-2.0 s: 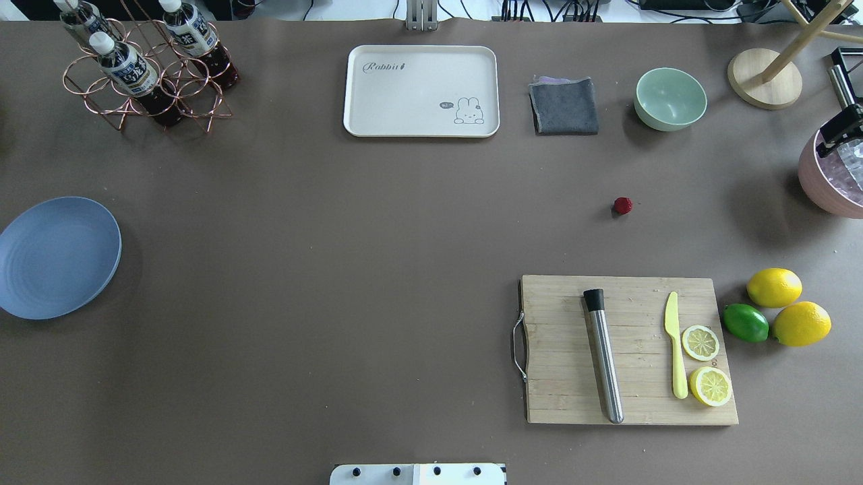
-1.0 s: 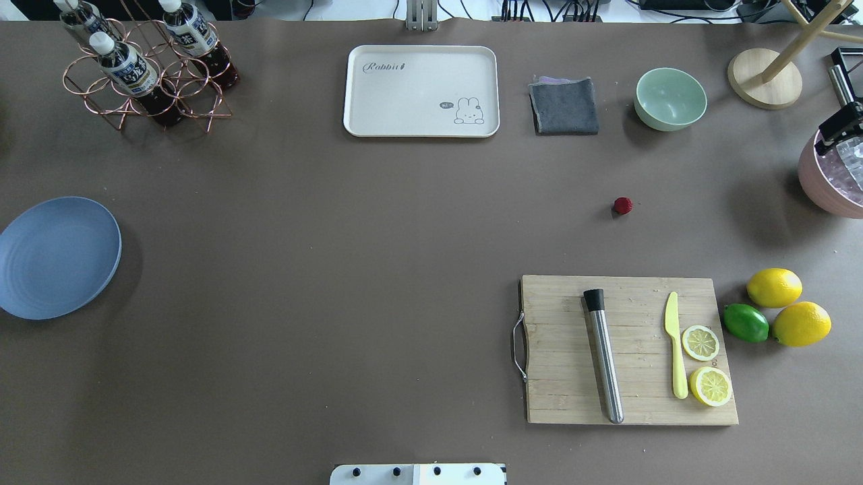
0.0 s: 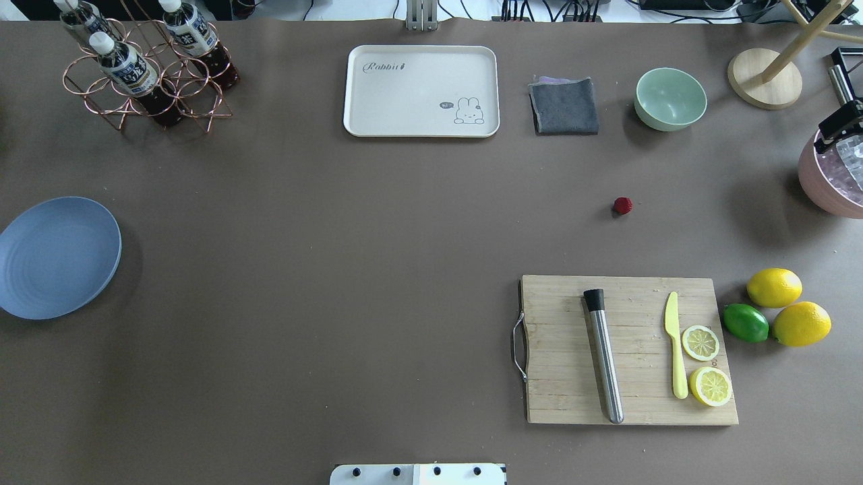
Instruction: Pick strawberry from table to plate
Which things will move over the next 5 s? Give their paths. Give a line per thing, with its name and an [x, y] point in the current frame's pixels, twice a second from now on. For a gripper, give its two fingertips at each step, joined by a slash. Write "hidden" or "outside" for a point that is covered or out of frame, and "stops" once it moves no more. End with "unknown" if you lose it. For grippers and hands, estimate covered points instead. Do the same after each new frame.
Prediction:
blue round plate: [57, 257] [57, 257] [57, 257] [57, 257] [57, 257] [60, 259] [63, 261] [66, 263] [131, 230] [216, 220] [289, 228]
robot's left gripper: outside outside outside outside/[6, 234] outside/[18, 242] outside/[20, 245] [5, 243]/[23, 248] [21, 246]/[23, 246] [64, 225]/[66, 224] [170, 224]/[172, 223] [260, 237]/[262, 237]
robot's right gripper: [820, 148]/outside [812, 148]/outside [789, 154]/[839, 146] [780, 155]/[829, 148] [776, 158]/[825, 150] [775, 159]/[824, 151] [776, 159]/[824, 151] [772, 157]/[821, 149] [728, 158]/[777, 152] [683, 165]/[730, 157] [636, 177]/[680, 171]

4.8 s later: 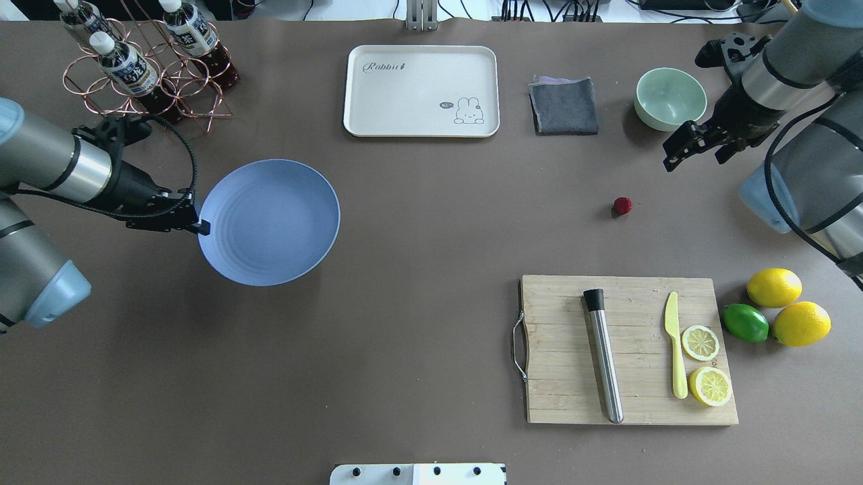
blue round plate: [268, 222] [312, 234] [355, 245] [380, 257] [390, 269] [404, 277] [415, 280] stops
small red strawberry: [622, 206] [622, 206] [622, 206] [622, 206] [620, 207] [617, 207] [604, 198] [566, 185] [513, 197] [443, 258] [425, 278]
robot's left gripper: [222, 230]/[224, 230] [290, 245]/[292, 244] [310, 257]/[312, 256] [319, 270]/[320, 269] [327, 281]/[329, 280] [343, 286]/[345, 286] [352, 289]/[354, 288] [346, 286]/[364, 281] [281, 249]/[318, 240] [218, 226]/[258, 221] [182, 217]/[223, 215]
robot's right gripper: [656, 169]/[703, 162] [623, 186]/[667, 181] [604, 203]/[644, 199] [602, 207]/[637, 204] [606, 209]/[628, 206] [608, 208]/[623, 207] [598, 201]/[614, 199] [557, 186]/[573, 185] [484, 209]/[501, 209] [425, 263]/[443, 263] [416, 289]/[434, 289]

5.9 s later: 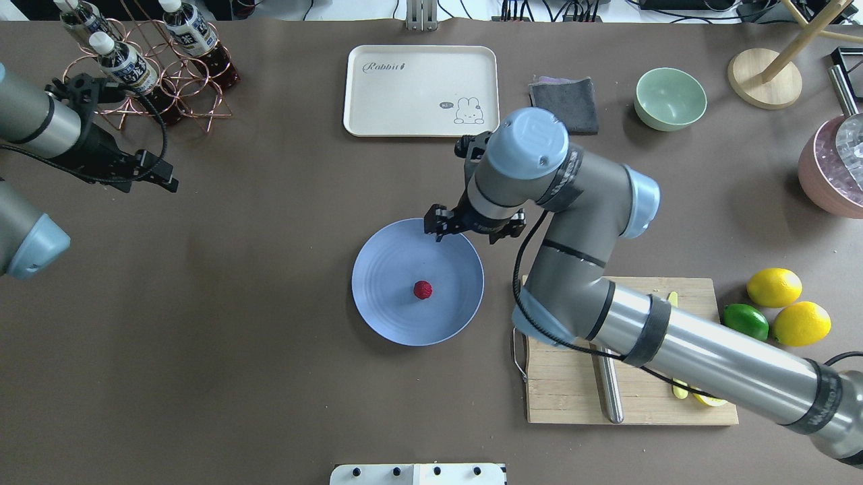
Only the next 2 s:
robot's left gripper: [139, 189]/[182, 189] [50, 153]/[94, 160] outside outside outside
robot's right gripper: [440, 239]/[489, 240] [562, 171]/[608, 169] [700, 140]/[744, 135] [801, 152]/[845, 144] outside

